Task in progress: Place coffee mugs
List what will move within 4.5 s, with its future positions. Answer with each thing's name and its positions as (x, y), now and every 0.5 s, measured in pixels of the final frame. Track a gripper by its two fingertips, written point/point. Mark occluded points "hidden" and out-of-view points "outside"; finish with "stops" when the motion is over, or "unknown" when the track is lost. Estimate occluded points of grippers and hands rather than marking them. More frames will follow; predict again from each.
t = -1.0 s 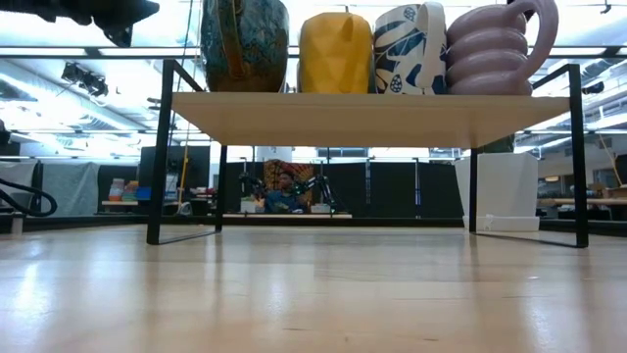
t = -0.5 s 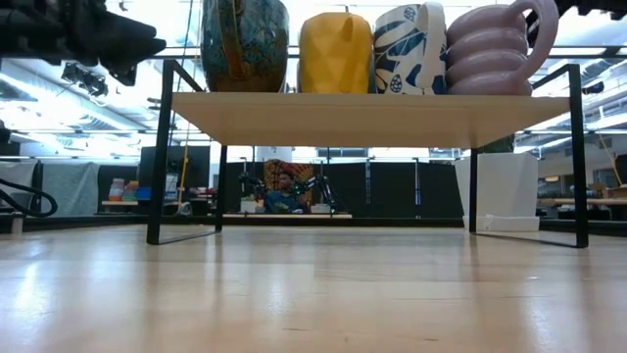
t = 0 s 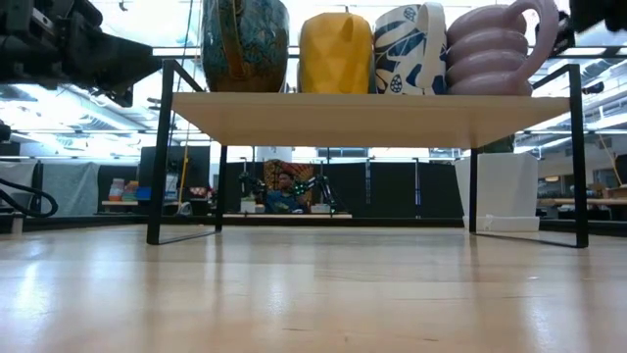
robot's left gripper: (162, 60)/(153, 50) (164, 77)/(155, 68) stops
robot's right gripper: outside outside/(597, 9) outside/(620, 69) outside/(611, 64) stops

